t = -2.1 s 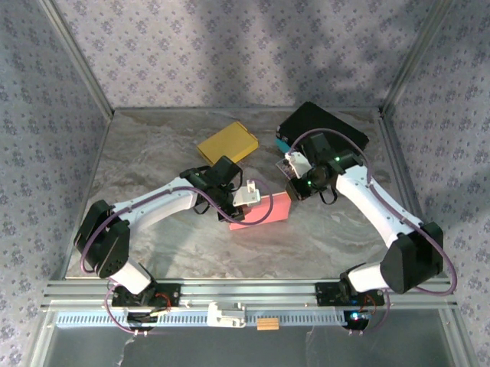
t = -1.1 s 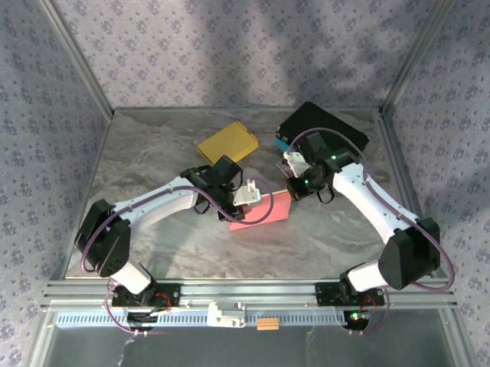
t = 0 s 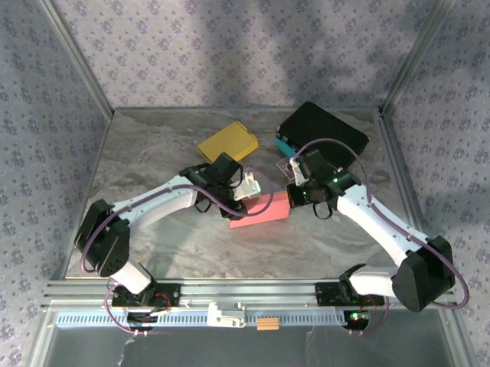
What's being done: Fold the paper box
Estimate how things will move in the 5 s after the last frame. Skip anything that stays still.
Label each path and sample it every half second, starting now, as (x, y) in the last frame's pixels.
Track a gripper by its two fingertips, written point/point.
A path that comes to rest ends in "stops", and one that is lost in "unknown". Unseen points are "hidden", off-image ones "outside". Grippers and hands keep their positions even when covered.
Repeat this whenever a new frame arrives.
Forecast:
robot's left gripper: (240, 201)/(245, 213) (227, 193)/(238, 207) (216, 202)/(226, 208) (218, 200)/(227, 205) (221, 198)/(226, 201) (222, 199)/(226, 201) (224, 198)/(225, 198) (227, 201)/(227, 201) (226, 198)/(227, 198) (227, 200)/(227, 200) (227, 203)/(227, 203)

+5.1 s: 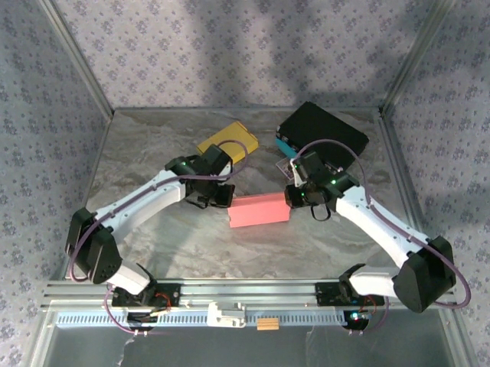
pink paper box: (260, 209) (261, 209) (263, 209) (263, 209) (263, 210) (262, 210) (262, 210) (263, 212) (266, 216) (269, 226) (269, 226)
robot's left gripper: (227, 204)/(228, 204) (229, 205)/(229, 205) (230, 206)/(231, 206) (230, 206)/(231, 206) (227, 209)/(235, 211) (215, 207)/(226, 202) (224, 210)/(232, 205) (230, 208)/(233, 207) (234, 218)/(238, 217) (234, 238)/(239, 239) (177, 195)/(200, 183)
robot's right gripper: (289, 197)/(293, 197) (286, 197)/(300, 206) (293, 188)/(298, 204) (292, 191)/(295, 202) (293, 196)/(294, 203) (293, 197)/(295, 203) (293, 197)/(295, 203) (294, 200)/(296, 206) (297, 205)/(300, 211) (302, 234)/(306, 240) (331, 178)/(354, 196)

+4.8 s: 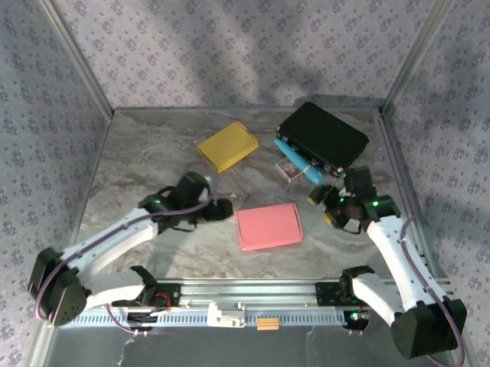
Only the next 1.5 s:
robot's left gripper: (211, 215)/(230, 212) (134, 191)/(164, 180) (134, 193)/(163, 191) (139, 179)/(166, 177)
robot's right gripper: (311, 200)/(324, 215) (344, 187)/(371, 201) (342, 187)/(369, 196) (332, 175)/(358, 179)

